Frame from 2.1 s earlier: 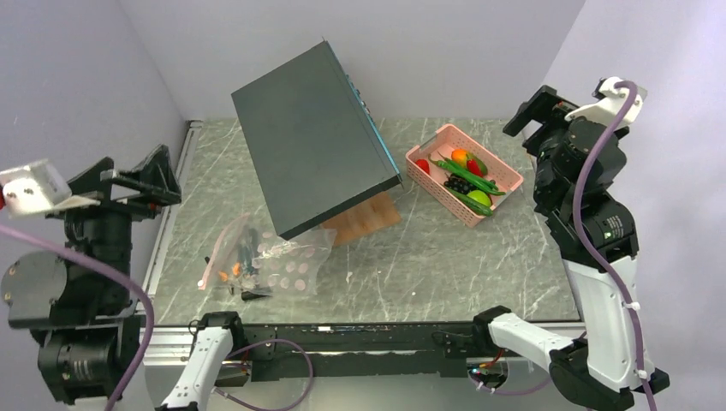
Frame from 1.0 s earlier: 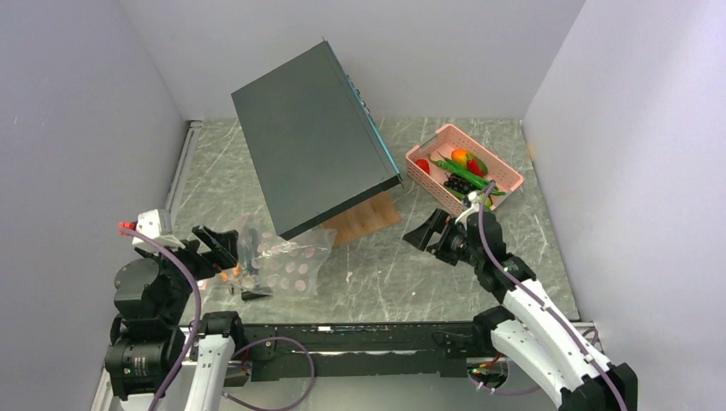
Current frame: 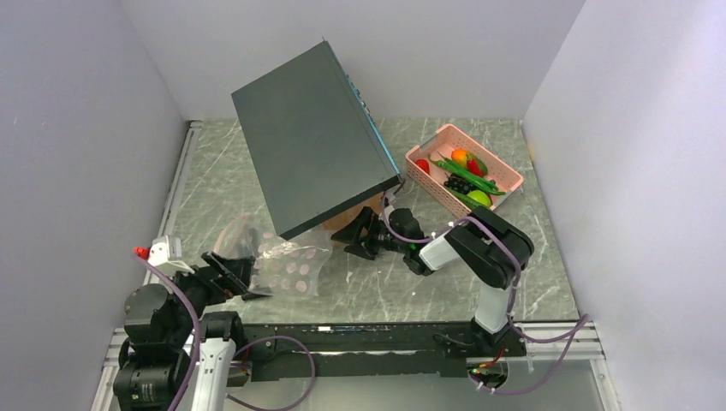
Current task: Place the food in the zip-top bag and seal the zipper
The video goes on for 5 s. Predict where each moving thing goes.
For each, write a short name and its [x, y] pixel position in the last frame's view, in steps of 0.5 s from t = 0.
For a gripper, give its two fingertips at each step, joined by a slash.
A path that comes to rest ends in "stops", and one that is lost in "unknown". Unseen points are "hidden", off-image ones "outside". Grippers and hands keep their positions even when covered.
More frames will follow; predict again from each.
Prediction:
clear zip-top bag with pink dots: [269, 260] [269, 260] [289, 258] [335, 254] [394, 233] [449, 244] [452, 283] [447, 283] [440, 284] [436, 280] [432, 280]
robot's left gripper: [221, 264]/[251, 256] [224, 264]/[254, 257] [227, 261]/[256, 255] [244, 248]/[271, 247] [257, 229]/[279, 232] [253, 232]/[277, 237] [253, 236]/[277, 237] [249, 243]/[275, 243] [242, 255]/[271, 253] [254, 250]/[278, 250] [287, 227]/[304, 233]
robot's right gripper: [332, 236]/[344, 248] [326, 234]/[333, 241] [346, 237]/[346, 237] [389, 233]/[389, 233] [441, 213]/[441, 213] [436, 213]/[436, 212] [389, 251]/[410, 247] [440, 226]/[472, 239] [423, 246]/[439, 249] [412, 243]/[413, 243] [403, 242]/[421, 242]

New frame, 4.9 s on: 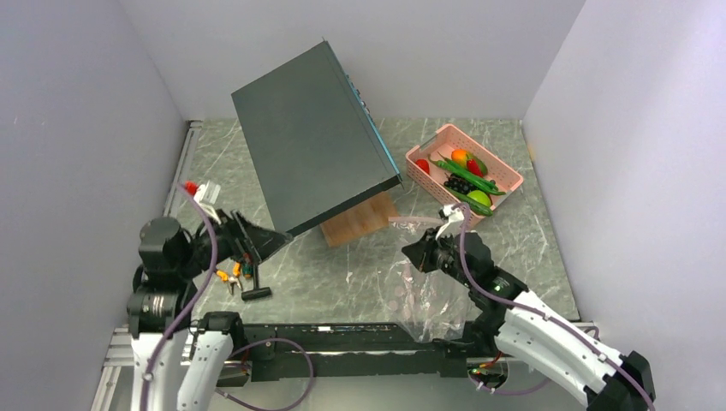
clear zip-top bag with pink dots: [432, 279] [433, 280] [433, 281] [415, 276] [394, 281] [394, 279] [394, 278] [390, 275] [364, 268] stops
robot's left gripper: [274, 233]/[291, 235] [317, 222]/[339, 235] [314, 224]/[340, 233] [324, 223]/[352, 229] [322, 227]/[344, 222] [332, 245]/[346, 234] [348, 245]/[356, 238] [356, 249]/[357, 248] [370, 234]/[370, 234] [377, 265]/[377, 265] [391, 256]/[391, 256]
robot's right gripper: [403, 248]/[406, 247] [392, 251]/[424, 249] [413, 254]/[418, 254] [396, 257]/[396, 256] [382, 283]/[383, 282] [396, 285]/[396, 284] [395, 287]/[395, 287] [391, 287]/[392, 287] [389, 270]/[406, 248] [429, 240]/[455, 240] [409, 249]/[435, 249]

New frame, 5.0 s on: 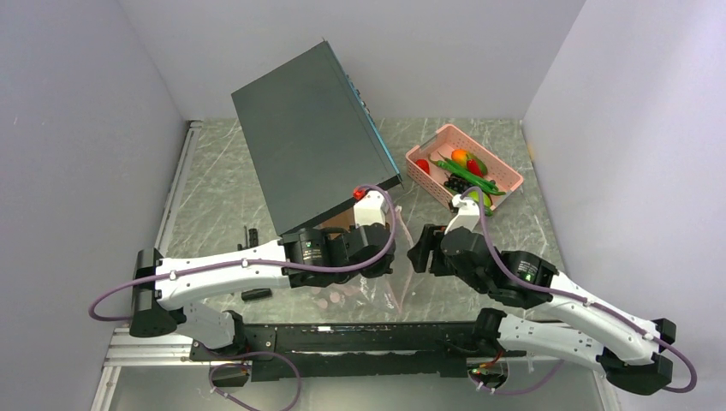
clear zip-top bag with pink dots: [365, 274] [365, 274] [364, 274] [363, 274] [361, 275] [351, 274] [352, 275] [354, 276] [355, 279] stops
dark green cucumber: [468, 202] [468, 202] [468, 202] [468, 202] [468, 202] [468, 202] [468, 202] [468, 202] [468, 202] [466, 201] [458, 192]
robot's left gripper: [392, 256]/[392, 256] [386, 255]/[386, 255] [381, 253]/[390, 254] [377, 249]/[377, 249] [364, 251]/[364, 251] [367, 254]/[367, 254] [367, 248]/[367, 248] [381, 254]/[381, 254] [387, 267]/[387, 267] stops
robot's right gripper: [410, 251]/[433, 251] [411, 251]/[411, 251] [407, 251]/[407, 251] [416, 256]/[416, 256] [421, 260]/[422, 260] [411, 242]/[431, 241] [457, 197]/[478, 206] [471, 187]/[497, 202] [475, 185]/[498, 205] [476, 201]/[492, 215] [474, 193]/[482, 202]

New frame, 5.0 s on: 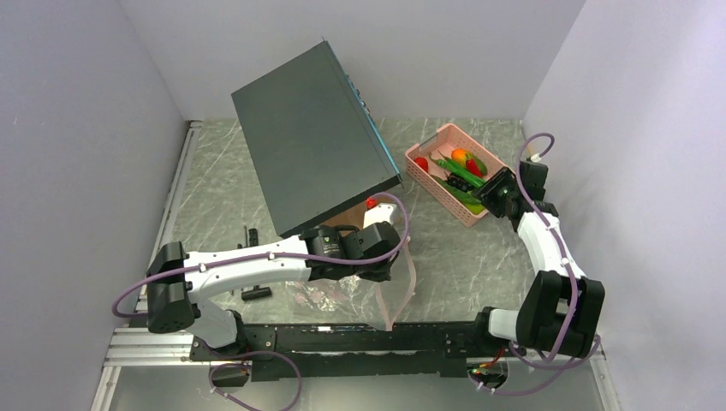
clear zip-top bag with pink dots: [357, 283] [357, 283] [358, 283] [358, 283] [357, 284] [355, 280] [354, 277] [354, 275] [365, 274] stops
dark green cucumber: [457, 191] [452, 187] [449, 185] [450, 173] [456, 158] [456, 213] [429, 267] [418, 273] [387, 277] [365, 276] [363, 277]
robot's left gripper: [388, 271]/[388, 271] [388, 271]/[388, 271] [388, 272]/[388, 272] [391, 271]/[391, 271] [388, 277]/[388, 277] [388, 267]/[388, 267] [382, 262]/[382, 262] [384, 258]/[384, 258] [397, 258]/[397, 258] stops
robot's right gripper: [474, 192]/[482, 201] [465, 194]/[475, 205] [459, 193]/[468, 204] [462, 191]/[464, 194] [465, 171]/[470, 173] [483, 227]/[489, 228] [462, 279]/[467, 278] [451, 282]/[456, 281] [414, 279]/[418, 279] [396, 272]/[410, 271] [418, 252]/[438, 249]

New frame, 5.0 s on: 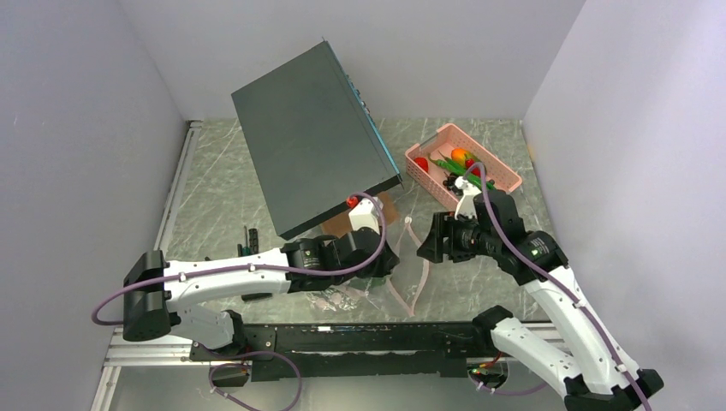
clear zip-top bag with pink dots: [369, 272] [359, 277] [355, 279] [355, 279] [355, 279] [355, 280] [354, 280] [356, 280] [360, 280] [364, 280] [369, 278]
dark green cucumber: [363, 277] [353, 281] [348, 283] [348, 283] [348, 283] [348, 283] [347, 284] [348, 284] [350, 284] [354, 284] [360, 284]
red chili pepper: [476, 170] [476, 170] [476, 170] hidden hidden hidden hidden hidden [467, 177] [431, 208] [419, 233]
robot's left gripper: [397, 259]/[397, 259] [385, 264]/[385, 264] [382, 267]/[382, 267] [382, 268]/[382, 268] [382, 268]/[382, 268] [381, 269]/[381, 269] [380, 270]/[380, 270] [382, 270]/[382, 270] [388, 269]/[388, 269] [390, 265]/[390, 265] [394, 260]/[394, 260]
robot's right gripper: [419, 251]/[439, 249] [436, 213]/[461, 221] [457, 178]/[475, 195] [460, 166]/[482, 174] [461, 166]/[482, 169] [462, 163]/[483, 165] [469, 162]/[479, 163] [474, 144]/[484, 146] [486, 132]/[495, 137] [439, 187]/[443, 191] [433, 206]/[436, 209]

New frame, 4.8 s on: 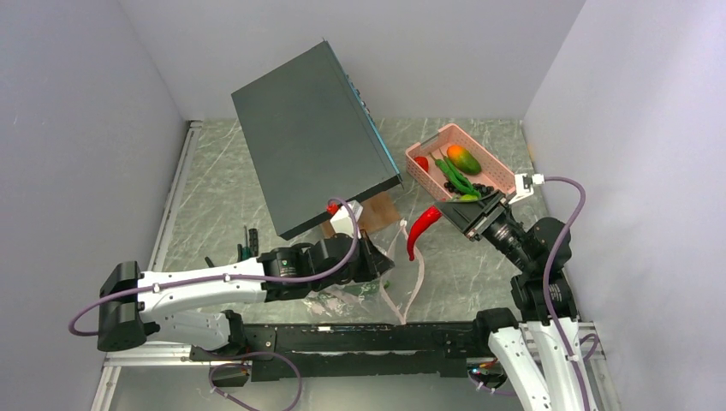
red chili pepper: [421, 229] [414, 239] [385, 260] [355, 282] [347, 285] stops
robot's right gripper: [437, 201]/[439, 204] [428, 213]/[431, 216] [425, 218]/[433, 222] [426, 209]/[437, 215] [441, 184]/[459, 200] [469, 182]/[483, 198] [481, 188]/[488, 196] [479, 192]/[485, 199] [478, 195]/[481, 199] [483, 193]/[484, 194] [489, 184]/[489, 185]

